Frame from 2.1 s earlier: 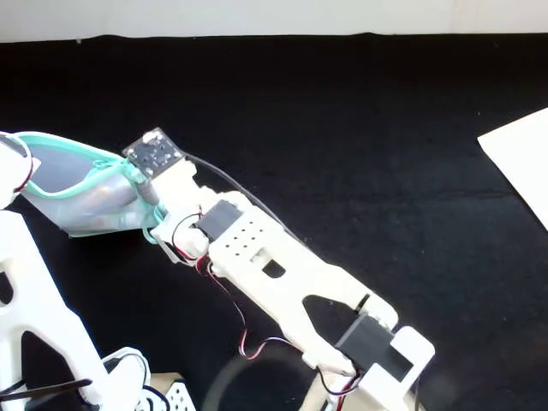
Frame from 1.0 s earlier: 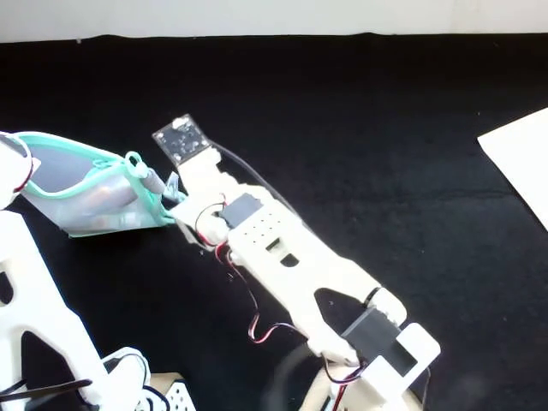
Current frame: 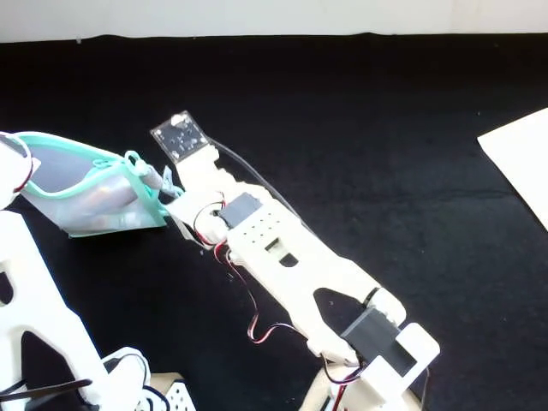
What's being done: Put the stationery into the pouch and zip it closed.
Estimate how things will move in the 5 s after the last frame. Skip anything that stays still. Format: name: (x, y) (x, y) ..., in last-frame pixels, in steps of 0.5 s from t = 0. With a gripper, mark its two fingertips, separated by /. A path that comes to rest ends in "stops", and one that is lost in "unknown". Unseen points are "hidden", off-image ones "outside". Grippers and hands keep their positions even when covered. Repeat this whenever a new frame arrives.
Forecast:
clear pouch with teal zipper: (87, 185) (87, 185) (87, 185) (87, 185) (87, 185) (87, 185) (90, 184) (94, 183) (106, 178) (141, 157) (195, 166)
left gripper: (19, 166)/(12, 154) (19, 166)/(12, 154) (19, 166)/(12, 154) (18, 166)/(11, 154) (17, 166)/(10, 154) (18, 166)/(12, 154) (26, 163)/(20, 151) (32, 161)/(25, 149) (50, 156)/(43, 144) (92, 145)/(83, 133) (148, 145)/(138, 131)
right gripper: (170, 205)/(180, 188) (168, 199)/(177, 185) (167, 192)/(175, 181) (160, 180)/(167, 171) (151, 155)/(158, 147) (169, 117)/(178, 109) (187, 84)/(199, 70) (202, 99)/(215, 85) (206, 99)/(218, 85) (209, 83)/(222, 68) (224, 57)/(238, 42)

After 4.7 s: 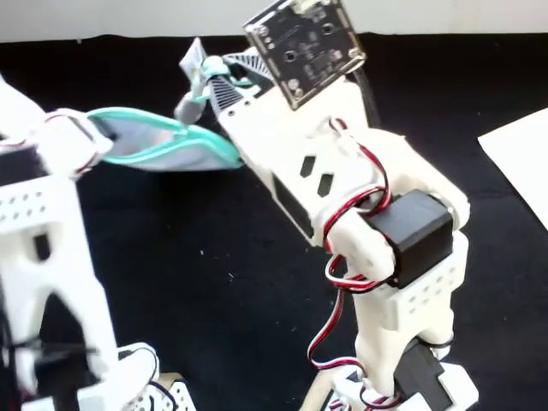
clear pouch with teal zipper: (160, 144) (218, 182) (247, 164) (247, 164) (247, 164) (247, 163) (253, 159) (268, 158) (272, 165) (267, 168) (265, 172)
left gripper: (115, 139)/(104, 127) (170, 149)/(161, 134) (211, 154)/(187, 149) (285, 218)/(252, 209) (267, 199)/(230, 190) (209, 192)/(176, 182) (238, 170)/(204, 161) (241, 159)/(207, 149) (252, 165)/(218, 156) (193, 147)/(159, 144) (174, 142)/(139, 140)
right gripper: (211, 74)/(224, 58) (233, 46)/(247, 32) (297, 19)/(312, 8) (299, 18)/(313, 7) (301, 16)/(315, 5) (301, 16)/(315, 5) (291, 20)/(306, 8) (299, 22)/(314, 9) (277, 43)/(294, 28) (277, 47)/(293, 33) (277, 54)/(293, 40)

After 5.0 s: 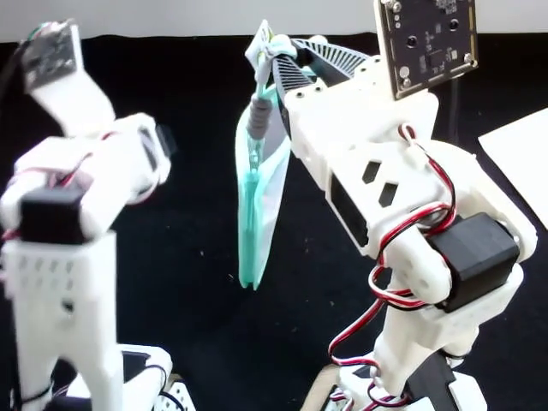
clear pouch with teal zipper: (265, 172) (265, 172) (266, 175) (266, 177) (260, 179) (255, 182) (233, 208) (199, 235) (176, 226) (152, 217) (144, 225)
left gripper: (174, 142)/(139, 140) (204, 231)/(157, 229) (249, 224)/(208, 215) (283, 215)/(246, 202) (271, 202)/(241, 193) (263, 194)/(244, 188) (245, 200)/(231, 193) (225, 200)/(211, 191) (201, 188)/(187, 177) (177, 175)/(162, 163) (143, 180)/(130, 170)
right gripper: (277, 54)/(293, 40) (277, 54)/(293, 40) (278, 59)/(294, 45) (279, 63)/(295, 49) (279, 63)/(295, 49) (284, 67)/(300, 54) (336, 72)/(352, 61) (393, 71)/(408, 63) (390, 81)/(405, 74) (388, 92)/(402, 86) (381, 125)/(394, 121)

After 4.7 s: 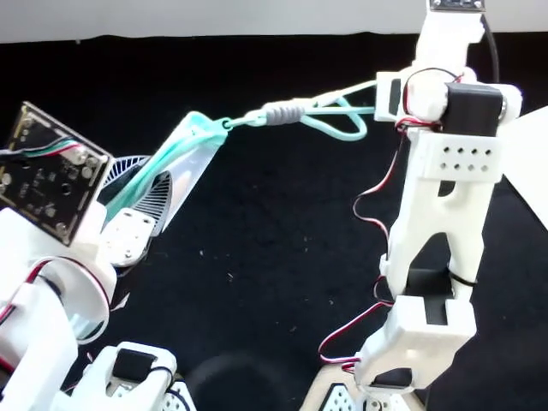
clear pouch with teal zipper: (142, 214) (145, 232) (148, 251) (149, 256) (153, 252) (163, 234) (174, 219) (187, 227) stops
left gripper: (167, 170)/(152, 158) (128, 186)/(115, 178) (88, 203)/(77, 198) (72, 203)/(62, 199) (101, 177)/(91, 173) (129, 159)/(119, 155) (157, 148)/(146, 143) (180, 153)/(170, 148) (181, 155)/(170, 150) (183, 183)/(172, 178) (153, 217)/(144, 213)
right gripper: (387, 96)/(401, 91) (377, 145)/(390, 141) (368, 193)/(380, 191) (364, 218)/(376, 217) (365, 175)/(377, 172) (346, 109)/(359, 103) (315, 58)/(331, 50) (272, 90)/(296, 84) (276, 156)/(315, 148) (269, 191)/(301, 180) (290, 223)/(310, 215)

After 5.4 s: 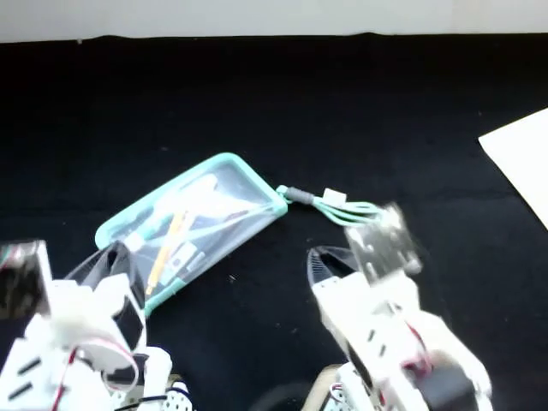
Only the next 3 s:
left gripper: (123, 244)/(115, 241) (93, 267)/(84, 262) (72, 312)/(63, 305) (99, 332)/(91, 325) stops
right gripper: (311, 250)/(320, 247) (349, 253)/(359, 247) (347, 265)/(356, 259) (344, 305)/(354, 300) stops

